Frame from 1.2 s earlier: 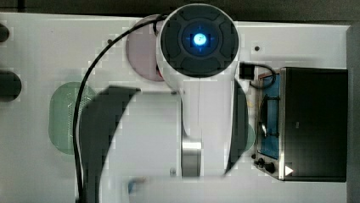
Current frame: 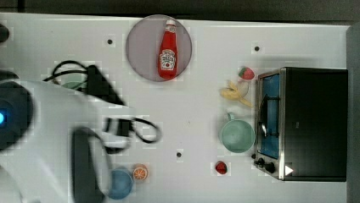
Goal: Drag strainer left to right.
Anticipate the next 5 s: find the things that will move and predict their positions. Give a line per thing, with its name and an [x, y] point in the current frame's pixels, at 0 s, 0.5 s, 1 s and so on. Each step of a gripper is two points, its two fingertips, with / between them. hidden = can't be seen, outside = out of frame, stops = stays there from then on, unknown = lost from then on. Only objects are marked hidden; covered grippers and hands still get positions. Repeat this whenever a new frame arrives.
green oval strainer: [75, 118] [75, 118] [75, 118] [82, 119] [89, 120] [94, 118] [115, 113] [136, 110] [159, 113] [182, 117] [196, 119]
gripper: [124, 136]/[102, 106] [82, 155]/[71, 129] [70, 132]/[64, 106] [98, 136]/[98, 113] [104, 134]/[103, 112] [111, 127]/[111, 105] [133, 127]/[134, 105] [150, 123]/[153, 102] [172, 128]/[175, 106] [199, 130]/[202, 108] [207, 130]/[208, 108]

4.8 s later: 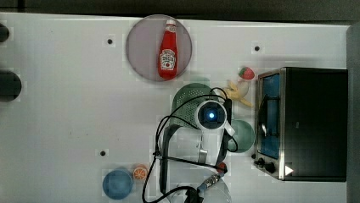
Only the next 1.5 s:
gripper: [207, 131]/[209, 109] [204, 132]/[201, 110] [201, 133]/[186, 107] [214, 152]/[186, 117]

